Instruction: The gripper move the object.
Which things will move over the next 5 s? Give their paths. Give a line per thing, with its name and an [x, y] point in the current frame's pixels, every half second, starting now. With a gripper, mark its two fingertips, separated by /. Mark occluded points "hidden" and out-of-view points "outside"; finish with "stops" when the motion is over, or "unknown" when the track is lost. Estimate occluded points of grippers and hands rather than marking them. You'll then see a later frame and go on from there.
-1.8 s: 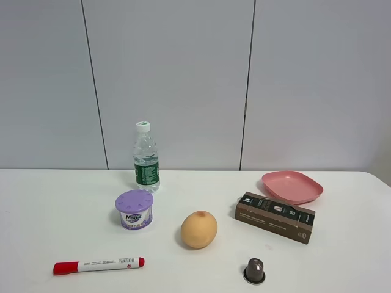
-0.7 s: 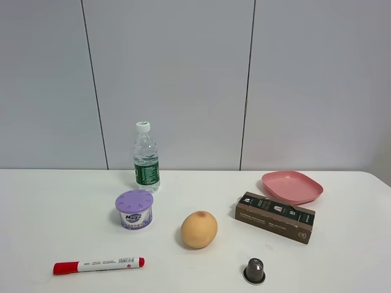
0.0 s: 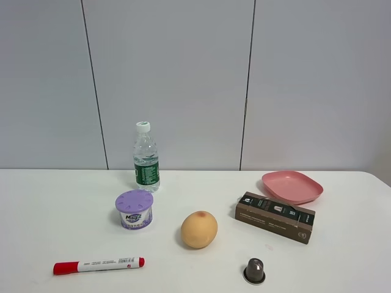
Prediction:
dark metallic coffee capsule: [254, 271] [254, 271] [254, 271] [254, 271] [254, 271] [254, 271] [254, 271] [254, 271] [255, 270] [256, 269] [252, 244]
black robot gripper: outside outside outside [269, 231]/[321, 212] [235, 274]/[278, 243] [236, 278]/[276, 248] [238, 282]/[273, 252] [240, 285]/[271, 256] [244, 283]/[267, 260] [248, 280]/[264, 264] [245, 254]/[258, 242]

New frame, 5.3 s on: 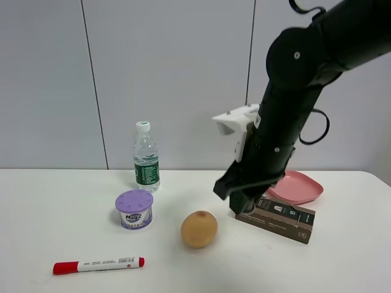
dark metallic coffee capsule: [245, 204] [221, 122] [210, 151] [199, 179] [195, 189] stops
black robot gripper: [237, 214]/[250, 203] [213, 130]/[226, 123] [203, 157]/[215, 151] [193, 184]/[204, 179] [191, 154]/[212, 146] [195, 68]/[233, 59] outside outside outside outside outside

